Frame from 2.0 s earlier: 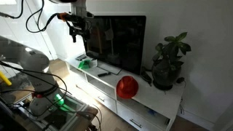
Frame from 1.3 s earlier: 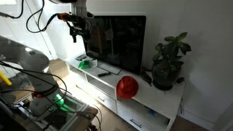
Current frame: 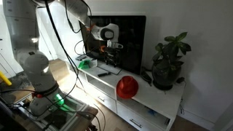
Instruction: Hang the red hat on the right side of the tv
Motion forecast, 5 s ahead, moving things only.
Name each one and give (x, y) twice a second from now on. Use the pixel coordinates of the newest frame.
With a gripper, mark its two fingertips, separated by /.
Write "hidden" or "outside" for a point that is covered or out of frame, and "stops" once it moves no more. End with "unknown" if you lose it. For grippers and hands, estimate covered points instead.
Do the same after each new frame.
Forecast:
red hat: (127, 87) (127, 87) (127, 87) (127, 87) (127, 87) (127, 87) (128, 88) (129, 89) (134, 84) (136, 78) (140, 75)
gripper: (115, 67)/(108, 65) (116, 67)/(109, 65) (121, 71)/(114, 70) (125, 76)/(118, 75) (127, 77)/(120, 77) (127, 79)/(121, 78) (126, 80)/(124, 79) (128, 80)/(128, 80) (134, 75)/(133, 75) (135, 69)/(134, 69) (138, 65)/(138, 65)

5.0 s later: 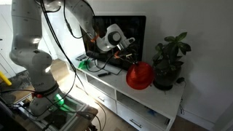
red hat: (140, 75) (142, 65) (143, 54) (145, 49) (146, 46) (146, 41) (148, 30) (146, 27) (144, 23) (142, 23) (140, 25)
gripper: (138, 65)/(138, 65) (141, 52)/(141, 52) (140, 43)/(139, 43) (142, 36)/(141, 36) (141, 36)/(140, 37) (141, 32)/(140, 33) (142, 21)/(142, 22) (137, 12)/(136, 13) (137, 13)/(137, 13) (141, 14)/(140, 14) (140, 15)/(139, 15)

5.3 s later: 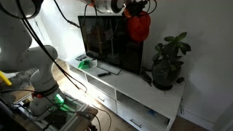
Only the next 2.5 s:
gripper: (140, 16)/(139, 17) (140, 18)/(138, 19) (141, 19)/(134, 23) (142, 18)/(131, 23) (143, 18)/(132, 23) (139, 18)/(127, 22)

